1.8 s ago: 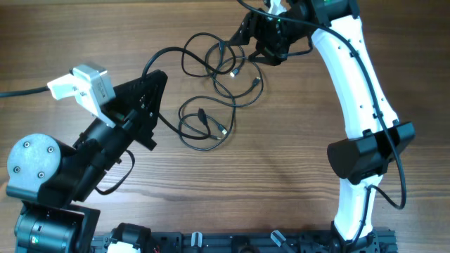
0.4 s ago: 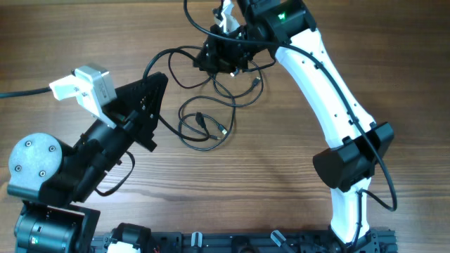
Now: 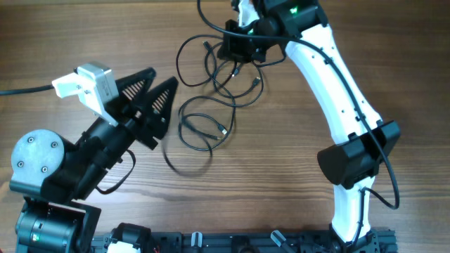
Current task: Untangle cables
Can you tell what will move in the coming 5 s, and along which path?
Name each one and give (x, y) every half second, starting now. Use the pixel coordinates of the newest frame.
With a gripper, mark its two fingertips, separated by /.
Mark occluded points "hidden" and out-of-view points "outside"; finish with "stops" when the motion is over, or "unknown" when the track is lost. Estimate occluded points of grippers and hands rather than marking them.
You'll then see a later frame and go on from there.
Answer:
long thick black cable: (195, 95) (243, 60) (299, 56) (320, 35) (418, 42) (412, 45) (406, 48) (402, 49) stops
robot's left gripper: (155, 69)/(176, 78) (145, 65)/(185, 82) (147, 62)/(187, 76) (159, 58)/(196, 66) (165, 56)/(200, 61) (165, 56)/(200, 61) (165, 57)/(201, 62) (166, 73)/(201, 75) (173, 86)/(206, 83) (165, 93)/(199, 89) (164, 94)/(198, 89)
robot's right gripper: (220, 55)/(220, 55) outside outside outside outside (439, 15)/outside (428, 34)/(448, 64) (406, 52)/(430, 75) (354, 19)/(388, 31) (338, 15)/(380, 20) (338, 18)/(382, 17)

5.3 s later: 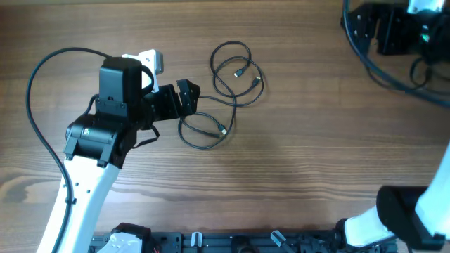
black cable with silver plugs: (224, 95) (224, 95) (224, 95) (224, 95) (224, 95) (223, 98) (223, 102) (230, 77) (252, 60) (256, 44) (338, 27)
short black cable: (217, 99) (217, 99) (217, 99) (217, 99) (217, 99) (217, 102) (220, 114) (220, 115) (233, 114) (243, 115) (243, 115)
robot's left gripper: (164, 95)/(198, 90) (164, 96)/(198, 91) (158, 99)/(193, 92) (139, 96)/(175, 87) (136, 94)/(171, 83) stops
robot's right gripper: (341, 21)/(387, 17) (324, 49)/(365, 51) (267, 78)/(294, 82) (243, 92)/(259, 97) (243, 97)/(257, 104) (251, 102)/(256, 104) (253, 110)/(253, 110) (256, 54)/(257, 54) (325, 35)/(325, 35) (285, 17)/(285, 17) outside

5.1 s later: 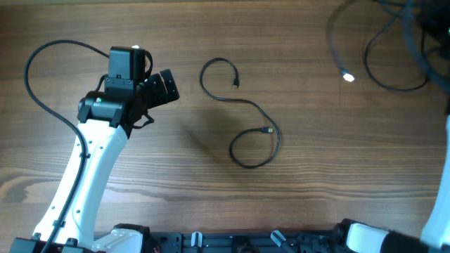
black cable with silver plugs: (359, 25) (380, 55) (402, 85) (415, 103) stops
short black cable: (243, 115) (243, 115) (243, 115) (243, 115) (243, 115) (243, 115) (243, 115) (243, 115) (243, 115) (243, 114) (268, 92)
robot's left gripper: (136, 94)/(171, 84) (136, 94)/(171, 84) (137, 94)/(172, 84) (137, 93)/(171, 83) (118, 92)/(156, 80) (121, 101)/(158, 88) stops
robot's right gripper: outside outside outside (411, 36)/(433, 55) (295, 59)/(324, 55) (245, 84)/(265, 74) (243, 99)/(256, 88) (240, 102)/(249, 88) (240, 105)/(248, 92) (241, 102)/(245, 95) (262, 91)/(263, 91)

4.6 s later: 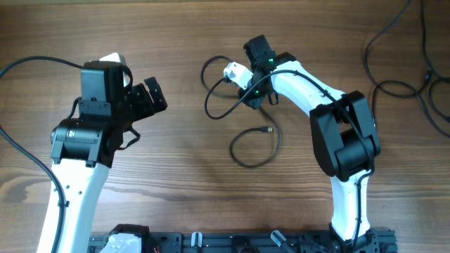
short black cable: (243, 114) (274, 86) (362, 65) (389, 96) (406, 115) stops
robot's right gripper: (243, 99)/(244, 98) (272, 72)/(273, 72) (402, 32)/(403, 33) outside (438, 78)/outside (370, 62)/(412, 69) (339, 88)/(381, 85) (326, 78)/(369, 65) (308, 115)/(352, 92) (298, 140)/(337, 121) (292, 145)/(328, 126)

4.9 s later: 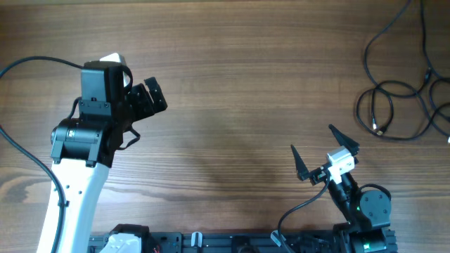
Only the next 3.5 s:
robot's left gripper: (121, 101)/(159, 89) (122, 101)/(159, 89) (103, 112)/(142, 98) (107, 121)/(142, 116) (114, 129)/(148, 127) (122, 134)/(154, 131) stops

